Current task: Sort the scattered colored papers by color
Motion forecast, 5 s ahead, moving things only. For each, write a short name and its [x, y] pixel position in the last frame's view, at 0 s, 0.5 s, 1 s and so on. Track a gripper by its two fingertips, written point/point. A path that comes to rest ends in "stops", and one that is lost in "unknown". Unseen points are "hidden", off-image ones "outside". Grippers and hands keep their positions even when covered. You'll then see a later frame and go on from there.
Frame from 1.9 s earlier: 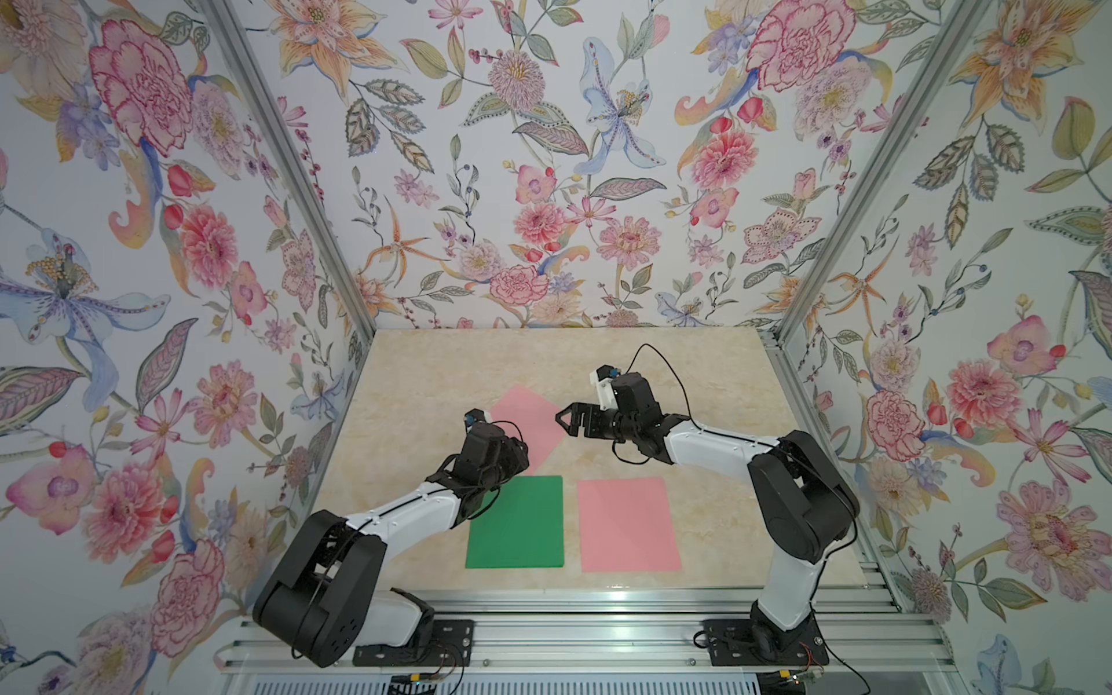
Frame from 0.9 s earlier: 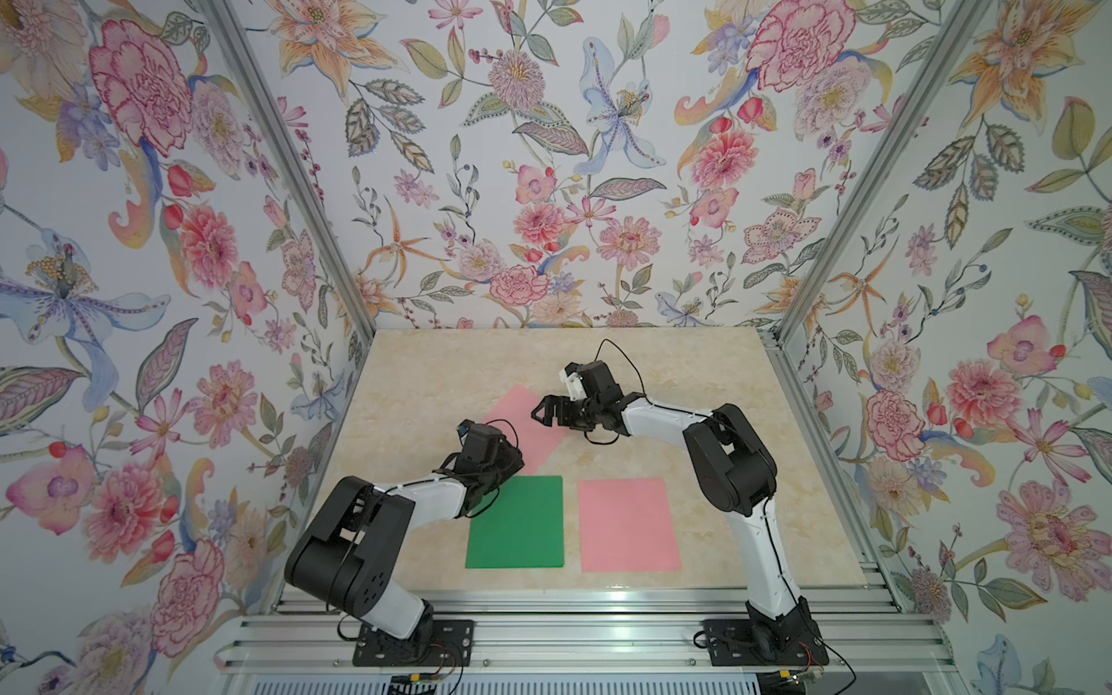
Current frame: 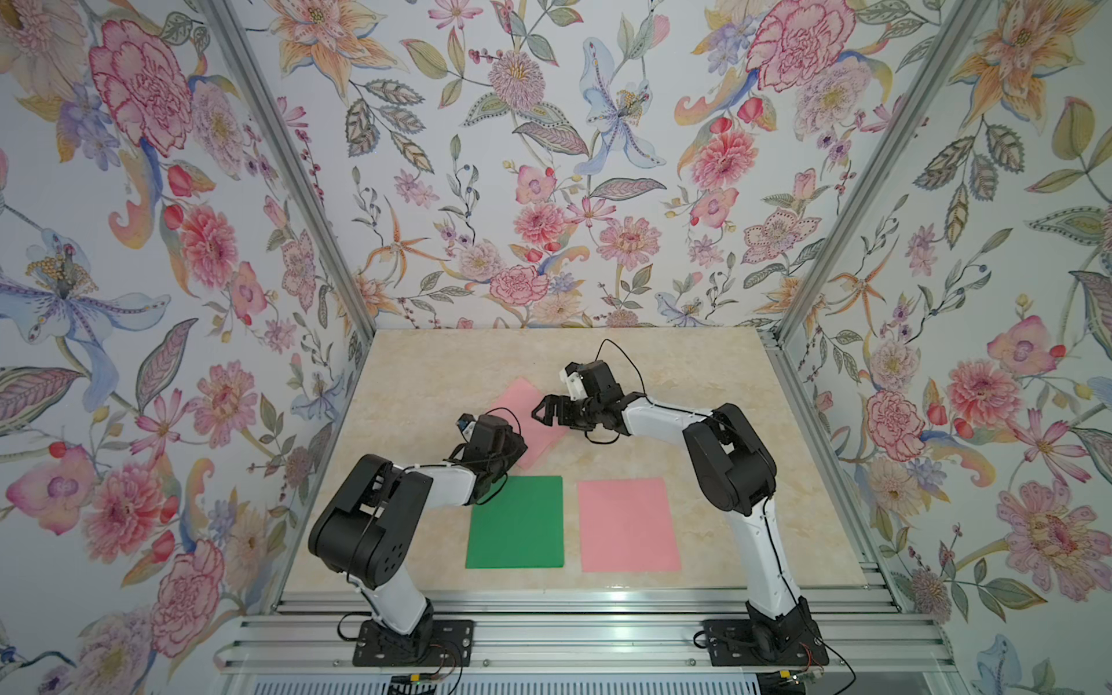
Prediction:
pink paper sheet: [523, 422] [525, 412] [530, 412] [533, 414] [535, 414] [537, 412] [541, 410] stops
robot's left gripper: [507, 454]/[521, 439] [511, 444]/[525, 429] [502, 435]/[519, 422] [499, 433]/[517, 421] [494, 431]/[513, 420] [509, 422]/[525, 409] [518, 425]/[533, 413] [533, 401]/[545, 392] [525, 419]/[539, 410] [515, 413]/[534, 408] [525, 389]/[544, 390]

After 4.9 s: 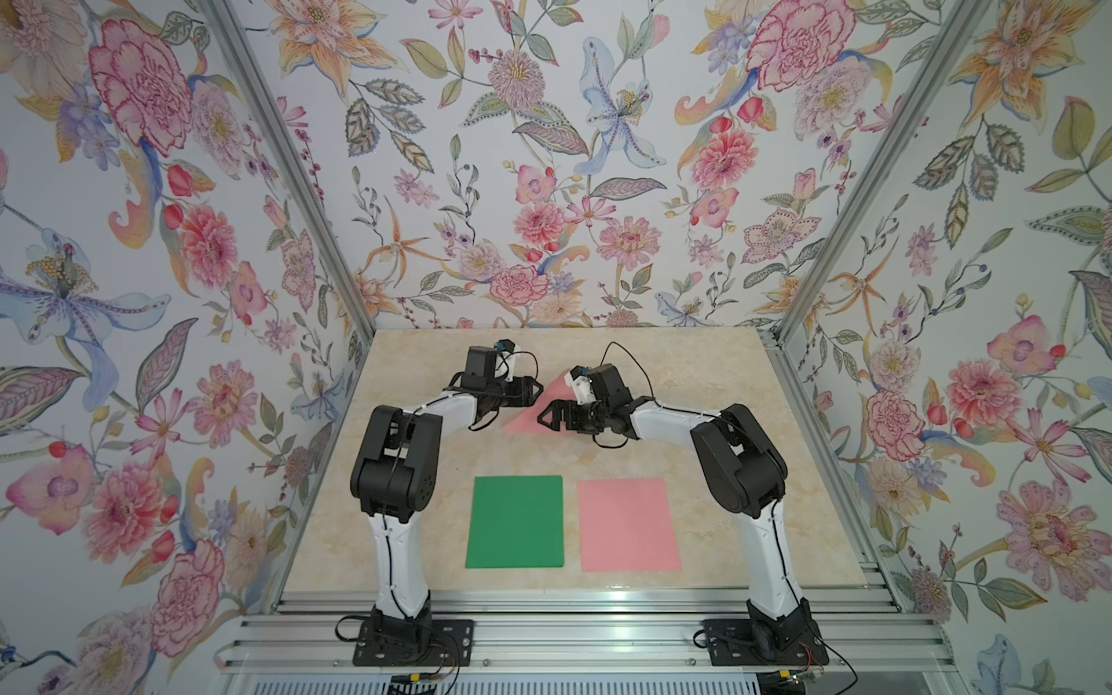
pink paper sheet: [547, 407] [547, 408] [549, 408] [549, 408] [548, 403] [547, 401] [547, 401] [549, 396] [608, 320] [643, 412] [662, 478]
robot's left gripper: [523, 389]/[542, 389] [523, 390]/[540, 390] [531, 395]/[544, 396] [530, 398]/[543, 402] [524, 382]/[537, 390] [523, 388]/[536, 395] [527, 395]/[527, 395] [532, 384]/[532, 384] [611, 323]/[611, 323] [652, 390]/[652, 390] [630, 475]/[630, 475]
robot's right gripper: [538, 420]/[566, 423] [537, 421]/[565, 424] [540, 420]/[567, 424] [543, 418]/[570, 423] [544, 419]/[570, 423] [544, 419]/[570, 424] [544, 419]/[570, 424] [557, 407]/[586, 409] [695, 373]/[731, 383] [735, 385]/[773, 401] [694, 415]/[726, 428]

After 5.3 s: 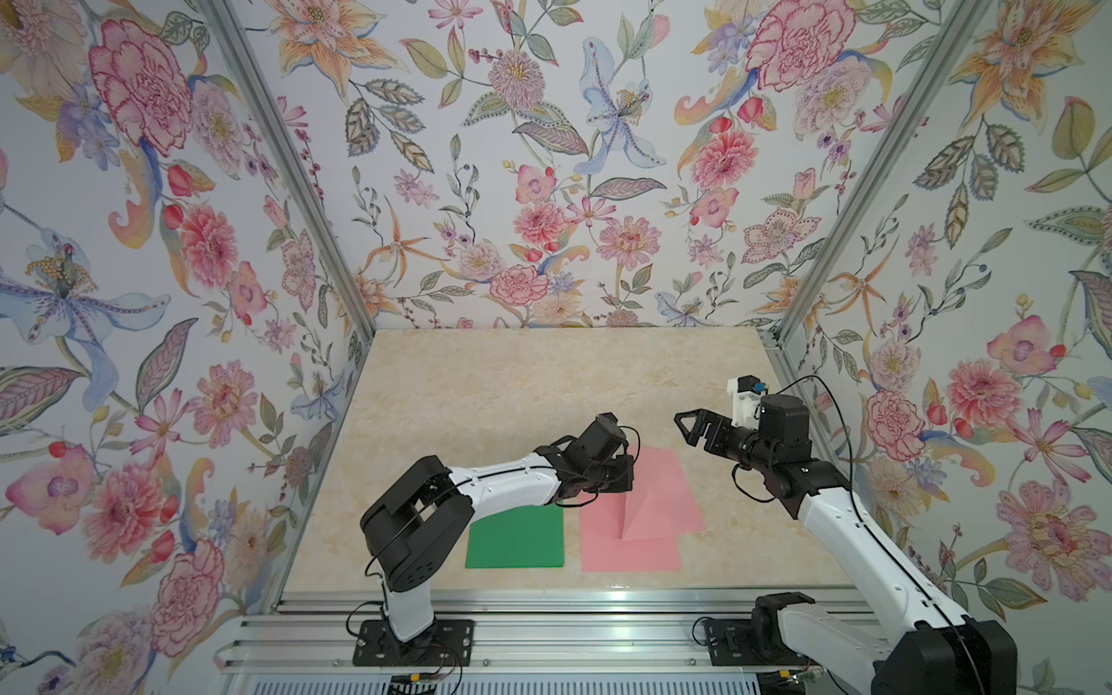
pink paper sheet: [659, 493] [657, 504] [653, 515] [643, 522] [632, 524] stops
robot's left gripper: [633, 478]/[633, 478] [632, 488]/[633, 488] [630, 498]/[630, 498] [619, 501]/[620, 501] [610, 502]/[610, 502] stops
robot's right gripper: [676, 417]/[709, 429] [662, 439]/[694, 450] [652, 443]/[683, 453] [639, 463]/[669, 471] [639, 469]/[670, 477] [634, 476]/[665, 483] [624, 484]/[656, 490] stops

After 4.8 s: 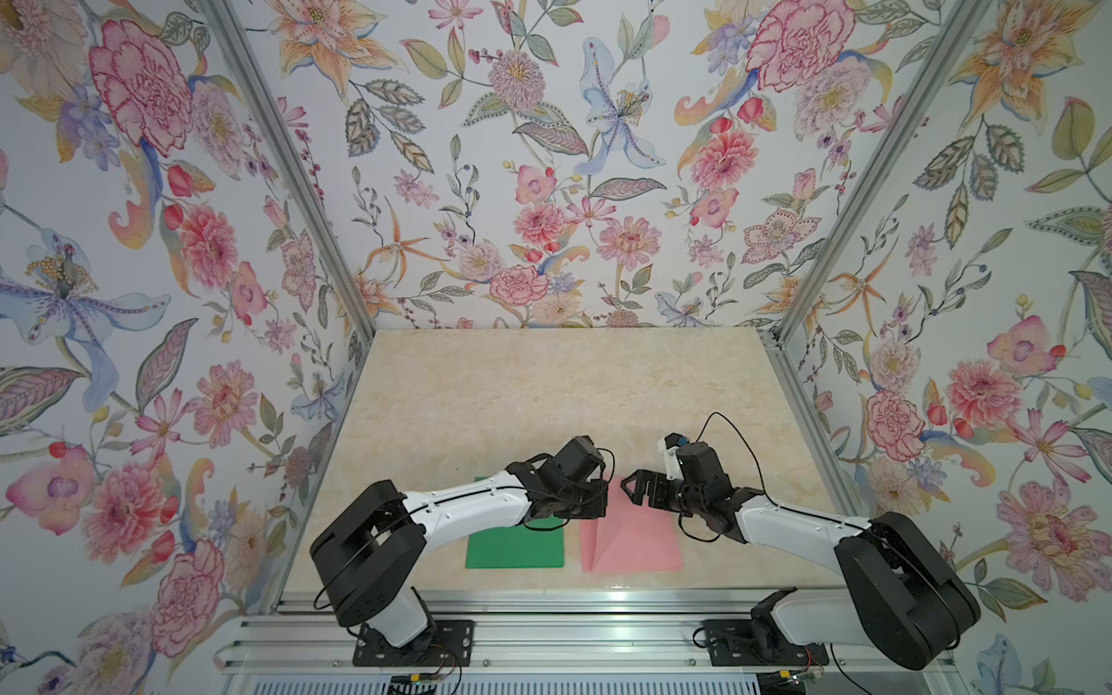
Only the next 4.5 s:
robot's left gripper: [605, 506]/[605, 506] [605, 506]/[605, 506] [605, 505]/[605, 505] [601, 503]/[609, 503] [523, 446]/[566, 453] [421, 412]/[465, 416] [423, 430]/[464, 437] stops
robot's right gripper: [622, 484]/[656, 491] [622, 484]/[656, 491] [622, 484]/[656, 491] [622, 484]/[656, 491] [622, 485]/[656, 491] [652, 424]/[688, 432] [699, 454]/[742, 455] [703, 442]/[746, 439] [707, 431]/[751, 430] [708, 431]/[751, 431]

